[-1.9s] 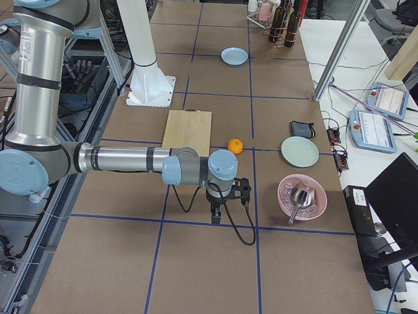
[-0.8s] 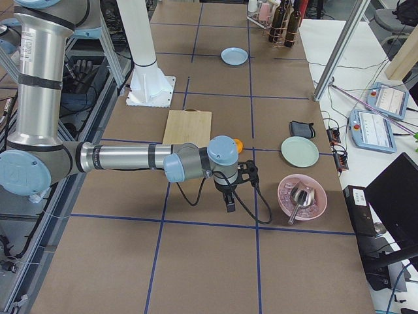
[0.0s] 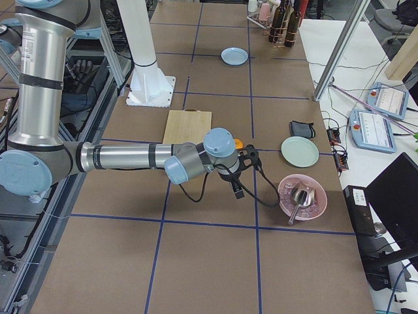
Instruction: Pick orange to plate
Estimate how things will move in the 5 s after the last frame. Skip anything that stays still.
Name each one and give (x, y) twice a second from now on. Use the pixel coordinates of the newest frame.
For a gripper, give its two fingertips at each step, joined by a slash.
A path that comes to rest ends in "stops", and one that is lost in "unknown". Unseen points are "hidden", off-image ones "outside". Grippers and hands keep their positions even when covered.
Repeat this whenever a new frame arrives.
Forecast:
light blue plate: (234, 56) (234, 56) (234, 56) (234, 56) (234, 56) (234, 56) (235, 56) (242, 66) (246, 78) (242, 86) (238, 95)
robot's left gripper: outside/(244, 1) (243, 18)/(241, 22) (240, 35)/(240, 38) (239, 43)/(239, 47) (236, 48)/(236, 51) (236, 50)/(235, 52) (236, 50)/(236, 50) (245, 59)/(245, 59) (241, 79)/(241, 79) (237, 85)/(237, 86) (240, 75)/(240, 79)
robot's right gripper: (231, 173)/(240, 193) (230, 175)/(238, 195) (227, 176)/(235, 196) stops

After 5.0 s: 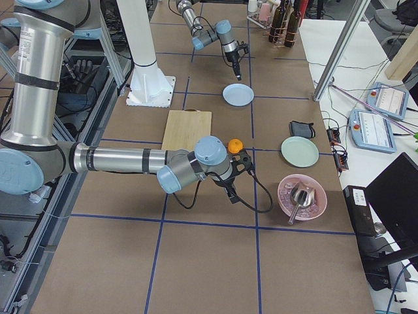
orange: (235, 146) (235, 146) (235, 146) (235, 146) (235, 146) (235, 146) (235, 146) (235, 146) (235, 146) (236, 137) (239, 118)
robot's left gripper: (240, 76)/(240, 80) (249, 35)/(244, 42) outside/(243, 6) outside stops
robot's right gripper: (227, 178)/(235, 198) (232, 171)/(242, 190) (236, 165)/(246, 183) (244, 145)/(253, 162) (241, 129)/(247, 143) (239, 130)/(244, 142) (238, 138)/(243, 150) (236, 140)/(240, 152) (234, 141)/(237, 152) (236, 137)/(239, 146) (240, 111)/(242, 120)

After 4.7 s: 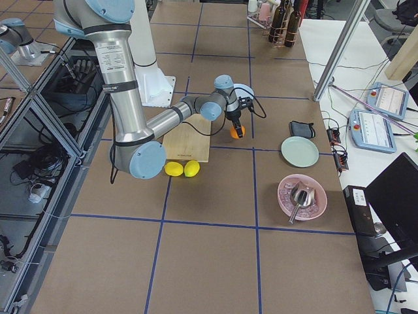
orange: (238, 132) (240, 109) (241, 94) (239, 94) stops
robot's right gripper: (238, 129)/(241, 138) (241, 99)/(243, 108) (241, 90)/(241, 98) (238, 91)/(238, 98) (239, 91)/(239, 99) (239, 87)/(239, 97) (247, 82)/(248, 92) (258, 100)/(265, 112) (244, 157)/(254, 173) (221, 198)/(227, 218) (215, 202)/(220, 223)

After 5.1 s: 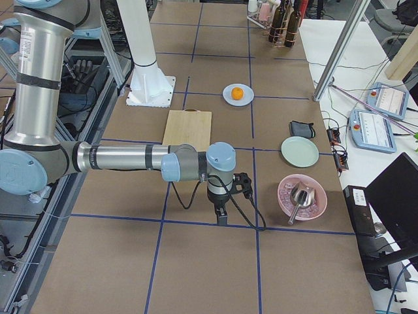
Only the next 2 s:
robot's right gripper: (216, 202)/(220, 223) (217, 205)/(223, 226) (220, 208)/(226, 229) stops

